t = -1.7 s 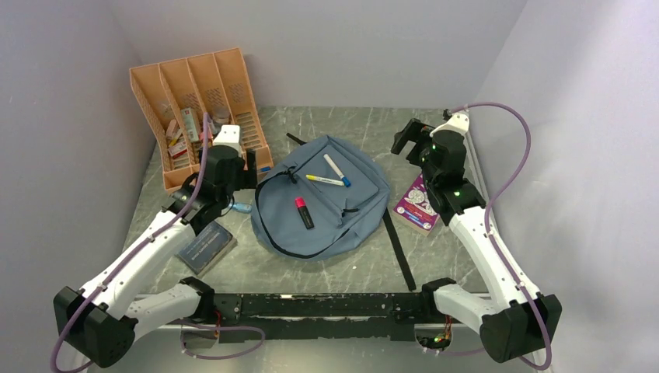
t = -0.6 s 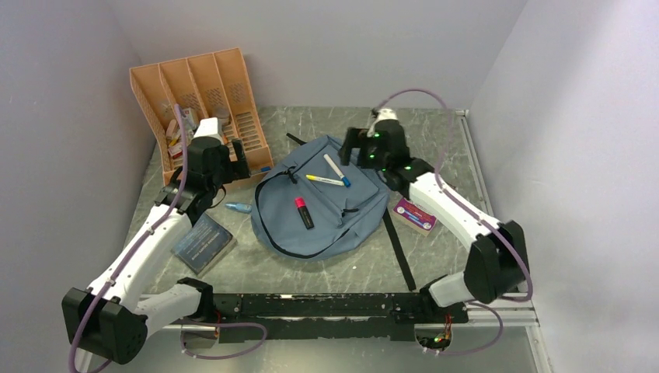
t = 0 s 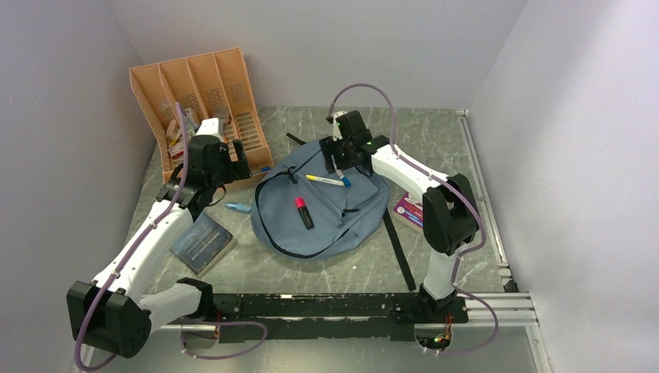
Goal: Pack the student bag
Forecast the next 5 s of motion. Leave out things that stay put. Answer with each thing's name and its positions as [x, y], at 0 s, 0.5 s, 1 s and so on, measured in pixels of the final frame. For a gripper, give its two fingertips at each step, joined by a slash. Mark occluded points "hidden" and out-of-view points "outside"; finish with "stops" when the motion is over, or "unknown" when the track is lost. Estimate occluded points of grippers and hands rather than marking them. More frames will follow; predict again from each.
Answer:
white marker with blue cap: [337, 170] [337, 170] [337, 170] [351, 165] [382, 162] [398, 173] [402, 174] hidden [402, 174] stops
white pen with yellow cap: [325, 180] [325, 180] [325, 180] [325, 180] [325, 180] [325, 180] [325, 180] [325, 180] [325, 180] [324, 182] [348, 165]
robot's left gripper: [217, 169]/[246, 164] [216, 170]/[245, 164] [222, 175]/[248, 170] [226, 184]/[251, 180] [227, 185]/[253, 181] stops
robot's right gripper: [327, 167]/[345, 161] [327, 173]/[344, 166] [329, 175]/[339, 171] [340, 171]/[343, 169] [391, 156]/[394, 157] [397, 173]/[403, 173] [390, 155]/[405, 157] [324, 179]/[336, 169] [320, 185]/[329, 173] [322, 186]/[325, 182] [339, 154]/[342, 152]

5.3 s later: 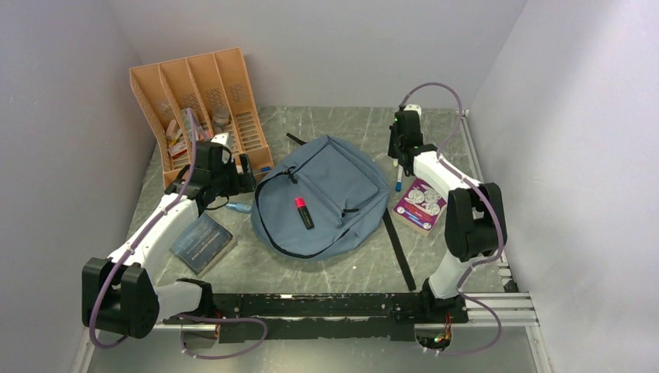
white pen with yellow cap: [395, 151] [395, 169] stops
black highlighter with pink cap: [304, 213] [304, 213] [304, 213] [304, 213] [304, 213] [304, 211] [284, 190] [235, 189] [234, 206] [233, 215] [233, 215]
robot's left gripper: [231, 187]/[256, 183] [231, 187]/[255, 183] [231, 187]/[255, 183] [230, 187]/[255, 183] [230, 187]/[255, 183] [230, 187]/[255, 183] [206, 164]/[233, 158] [153, 154]/[187, 140] [158, 161]/[192, 149] [172, 167]/[205, 158] [221, 182]/[247, 177]
robot's right gripper: [394, 148]/[397, 148] [394, 169]/[399, 169] [391, 161]/[402, 162] [311, 180]/[323, 176] [299, 211]/[312, 204] [300, 214]/[307, 210] [280, 187]/[287, 183] [230, 192]/[234, 186] [227, 209]/[233, 200] [236, 206]/[249, 192] [306, 182]/[324, 176]

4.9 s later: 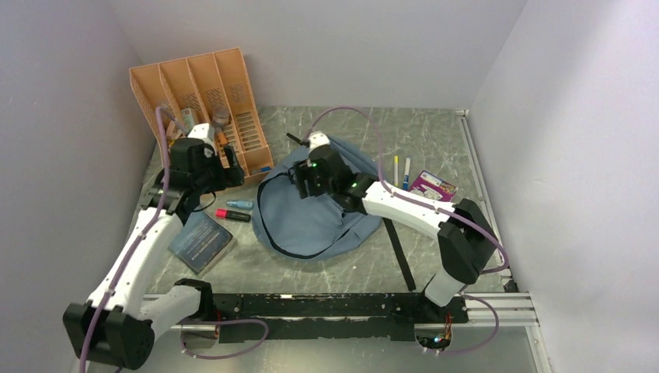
blue-grey backpack: [320, 198] [320, 198] [320, 198] [320, 198] [320, 198] [320, 198] [320, 198] [320, 198] [316, 204] [310, 219] [313, 221]
robot's left gripper: [216, 177]/[243, 172] [236, 188]/[259, 183] [244, 190]/[265, 187] [245, 190]/[266, 187] [245, 190]/[265, 187] [246, 194]/[266, 190] [246, 193]/[266, 189] [247, 193]/[267, 190] [242, 173]/[264, 167] [248, 178]/[268, 173] [260, 189]/[278, 186]
robot's right gripper: [297, 185]/[315, 178] [302, 189]/[317, 182] [289, 186]/[299, 182] [290, 178]/[302, 174] [286, 184]/[298, 181] [288, 186]/[299, 184] [283, 183]/[291, 183] [285, 180]/[285, 180] [279, 181]/[279, 181] [270, 198]/[270, 198] [271, 202]/[271, 202]

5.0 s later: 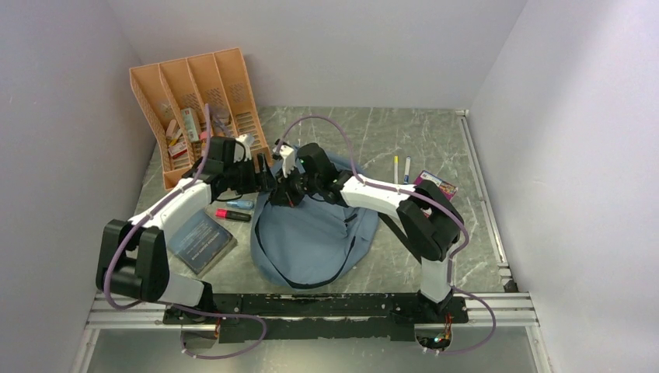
blue-grey backpack: [313, 222] [317, 224] [320, 229] [322, 230] [322, 224] stops
robot's left gripper: [261, 189]/[279, 186] [276, 191]/[276, 191] [279, 197]/[279, 197] [282, 199]/[282, 199] [285, 188]/[285, 188] [282, 185]/[289, 186] [277, 178]/[291, 179] [288, 190]/[288, 190] [289, 191]/[289, 191] [289, 191]/[289, 191] [291, 186]/[291, 186]
robot's right gripper: [271, 202]/[271, 202] [273, 206]/[273, 206] [273, 217]/[273, 217] [281, 218]/[281, 218] [291, 204]/[291, 203] [292, 197]/[292, 197] [286, 202]/[286, 202] [286, 206]/[287, 205] [279, 221]/[279, 221] [288, 212]/[288, 211] [296, 197]/[296, 197]

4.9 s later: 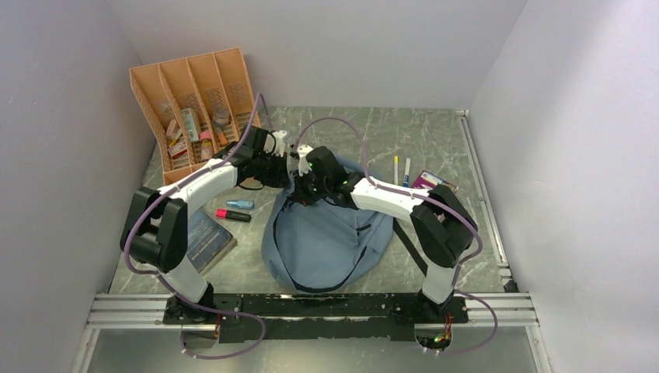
robot's right gripper: [295, 197]/[295, 197] [306, 185]/[316, 182] [295, 192]/[307, 194] [280, 207]/[289, 211] [279, 207]/[281, 208] [282, 207]/[282, 207] [279, 206]/[280, 206] [275, 206]/[276, 206] [275, 208]/[275, 208] [265, 223]/[265, 223] [270, 241]/[270, 241]

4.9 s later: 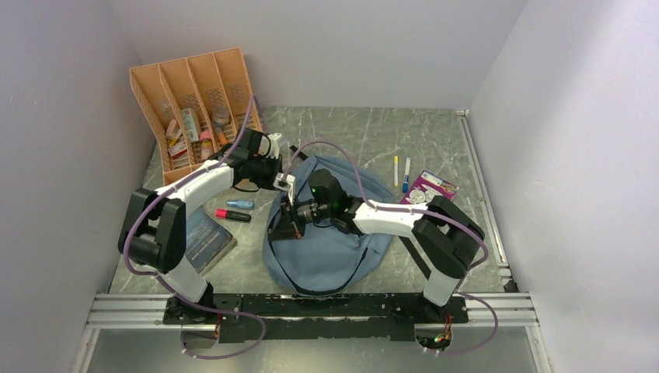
blue-grey backpack: [327, 225] [324, 215] [324, 212] [324, 210] [324, 210] [325, 207] [327, 202] [328, 196] stops
robot's left gripper: [286, 188]/[286, 188] [283, 174]/[283, 174] [271, 168]/[288, 167] [243, 191]/[267, 186] [249, 211]/[264, 206] [263, 213]/[264, 213] [270, 188]/[270, 188] [271, 179]/[271, 179] [265, 176]/[265, 176] [248, 175]/[270, 169] [270, 211]/[292, 208]
robot's right gripper: [268, 239]/[268, 239] [277, 251]/[277, 251] [281, 242]/[281, 242] [277, 229]/[278, 229] [277, 228]/[277, 228] [277, 229]/[277, 229] [276, 236]/[276, 236] [290, 251]/[290, 251] [311, 256]/[312, 256] [321, 236]/[321, 236] [320, 228]/[320, 228]

